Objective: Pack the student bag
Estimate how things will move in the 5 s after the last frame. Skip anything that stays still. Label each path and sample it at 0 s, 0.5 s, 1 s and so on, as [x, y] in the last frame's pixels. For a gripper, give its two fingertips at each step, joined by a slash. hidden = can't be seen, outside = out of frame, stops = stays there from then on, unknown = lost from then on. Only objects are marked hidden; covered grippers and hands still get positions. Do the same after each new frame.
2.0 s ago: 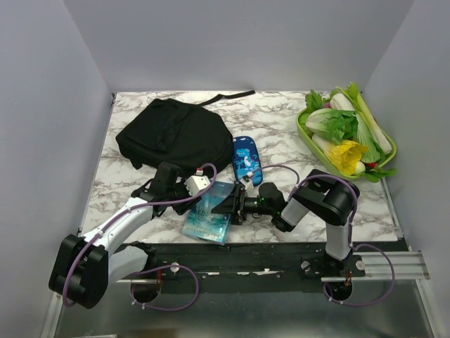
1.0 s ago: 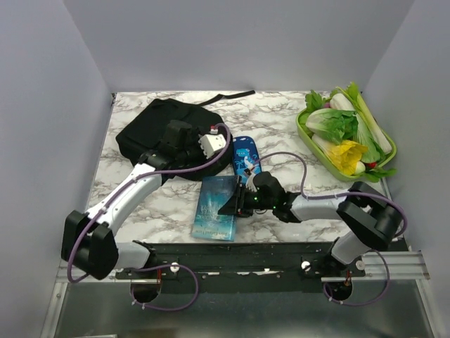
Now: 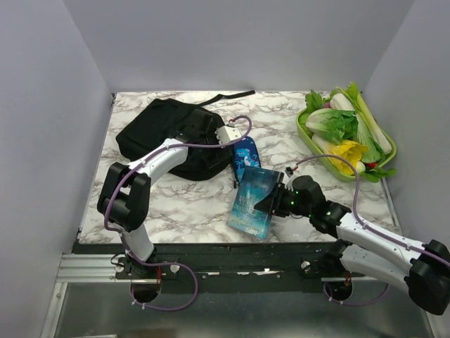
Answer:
black backpack: [175, 137] [175, 137] [171, 134] [172, 135] [185, 148] [199, 161] [204, 169] [205, 171] [203, 172] [202, 172] [198, 171]
teal paperback book: [255, 202] [257, 204] [259, 204] [258, 204] [240, 192] [223, 179] [224, 170] [214, 171] [213, 176] [207, 180] [200, 177]
blue pencil case: [247, 161] [247, 161] [247, 161] [247, 161] [258, 166] [270, 171] stops
robot's left gripper: [212, 141]/[220, 160] [215, 145]/[222, 161] [214, 147]/[214, 147] [213, 140]/[213, 140] [211, 130]/[211, 130] [211, 145]/[211, 145] [216, 154]/[216, 154] [220, 160]/[220, 160] stops
robot's right gripper: [255, 207]/[259, 208] [257, 208]/[261, 209] [258, 209]/[262, 210] [258, 208]/[261, 210] [234, 188]/[236, 189] [225, 179]/[227, 182] [228, 171]/[230, 174] [210, 165]/[213, 169] [209, 171]/[223, 181] [209, 186]/[221, 191] [199, 183]/[211, 186]

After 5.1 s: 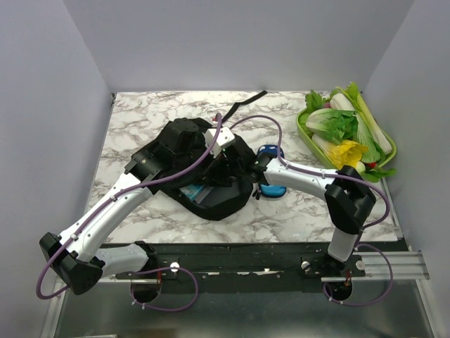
blue pencil case: [271, 171] [271, 171] [271, 171] [271, 171] [264, 172] [258, 171] [253, 168] [261, 164] [245, 187] [228, 180] [219, 183]
robot's right gripper: [197, 182]/[209, 185] [211, 177]/[229, 179] [271, 166]/[290, 174] [271, 173]/[289, 181] [260, 171]/[272, 180] [253, 168]/[261, 175] [246, 175]/[254, 179] [261, 165]/[268, 168] [238, 193]/[245, 198] [221, 176]/[230, 181] [213, 185]/[231, 191]

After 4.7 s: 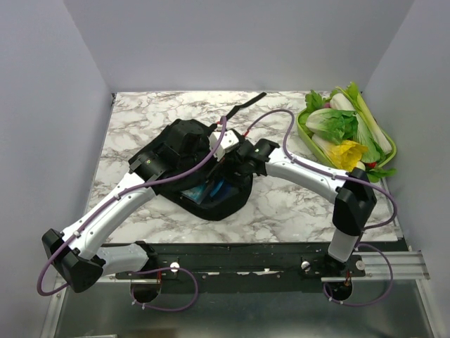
black backpack: [194, 170] [193, 170] [195, 171] [196, 172] [199, 173] stops
teal paperback book: [198, 177] [198, 177] [199, 178] [200, 179] [204, 180] [207, 184] hidden hidden hidden hidden hidden
blue pencil case: [223, 180] [217, 185] [219, 185] [221, 185] [225, 184] [229, 188] [222, 192] hidden [222, 192] stops
robot's left gripper: [223, 167]/[223, 167] [222, 171]/[222, 171] [225, 167]/[225, 167] [225, 167]/[225, 167] [225, 166]/[225, 166] [228, 163]/[230, 166] [224, 148]/[236, 168] [160, 166]/[173, 182] [162, 179]/[170, 190] [163, 179]/[170, 189] [165, 169]/[172, 177]
robot's right gripper: [216, 180]/[226, 185] [216, 187]/[234, 192] [248, 186]/[266, 191] [246, 185]/[261, 190] [251, 176]/[251, 176] [249, 186]/[255, 187] [239, 198]/[251, 196] [197, 198]/[207, 191] [182, 204]/[190, 197] [175, 207]/[184, 197] [209, 165]/[222, 159]

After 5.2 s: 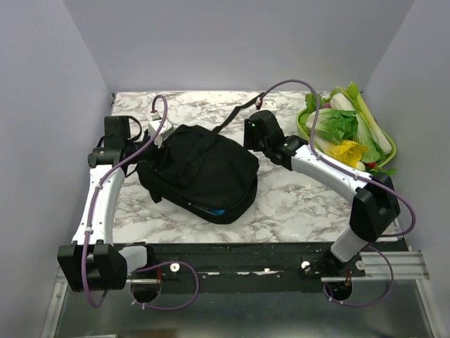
black backpack: [201, 174] [204, 175] [209, 176] [211, 178] stops
blue pencil case: [222, 192] [215, 194] [204, 198] [197, 199] [193, 198] stops
robot's left gripper: [170, 152]/[177, 161] [170, 170]/[178, 177] [167, 178]/[175, 184] [171, 151]/[178, 157] [190, 147]/[196, 155] [206, 161]/[212, 169] stops
robot's right gripper: [244, 141]/[259, 140] [249, 161]/[250, 161] [253, 177]/[253, 177] [239, 205]/[246, 204] [256, 185]/[264, 186] [256, 185]/[257, 185] [260, 187]/[267, 188] [252, 175]/[261, 176] [247, 189]/[254, 191] [247, 199]/[256, 202] [249, 200]/[252, 202]

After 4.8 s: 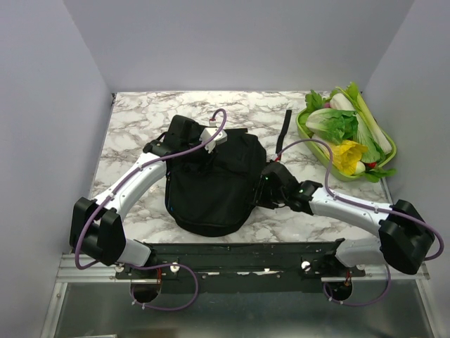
blue pencil case: [190, 197] [190, 197] [190, 197] hidden hidden hidden hidden [203, 200] stops
robot's left gripper: [209, 161]/[213, 168] [209, 162]/[213, 168] [217, 144]/[222, 151] [255, 148]/[254, 167] [266, 169]/[257, 185] [259, 181]/[255, 186] [261, 177]/[261, 177] [264, 168]/[264, 168] [264, 167]/[264, 167] [262, 166]/[262, 166] [265, 161]/[265, 161]
robot's right gripper: [248, 201]/[255, 203] [250, 196]/[250, 196] [256, 196]/[256, 196] [259, 194]/[259, 194] [264, 192]/[264, 192] [265, 193]/[265, 193] [267, 194]/[267, 194] [266, 191]/[276, 194] [257, 178]/[267, 182] [256, 173]/[261, 176] [259, 175]/[264, 178]

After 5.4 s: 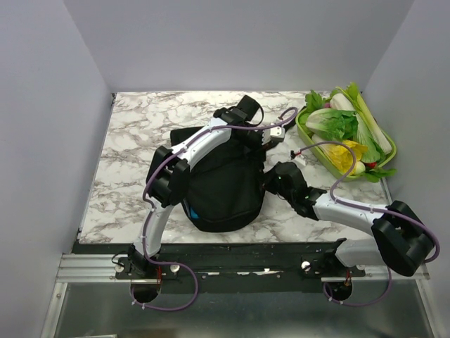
robot's left gripper: [265, 160]/[265, 160] [264, 161]/[264, 161] [265, 160]/[265, 160] [261, 140]/[262, 146] [254, 148]/[254, 155] [253, 148]/[254, 154] [253, 149]/[253, 155] [253, 149]/[253, 155] [252, 149]/[253, 155] [254, 147]/[254, 155] [262, 156]/[257, 170]
robot's right gripper: [260, 176]/[261, 177] [259, 167]/[259, 167] [260, 171]/[269, 175] [265, 172]/[278, 168] [252, 177]/[262, 177] [254, 180]/[264, 183] [255, 177]/[263, 181] [256, 176]/[259, 179] [260, 178]/[260, 178] [263, 173]/[263, 173] [268, 174]/[268, 174]

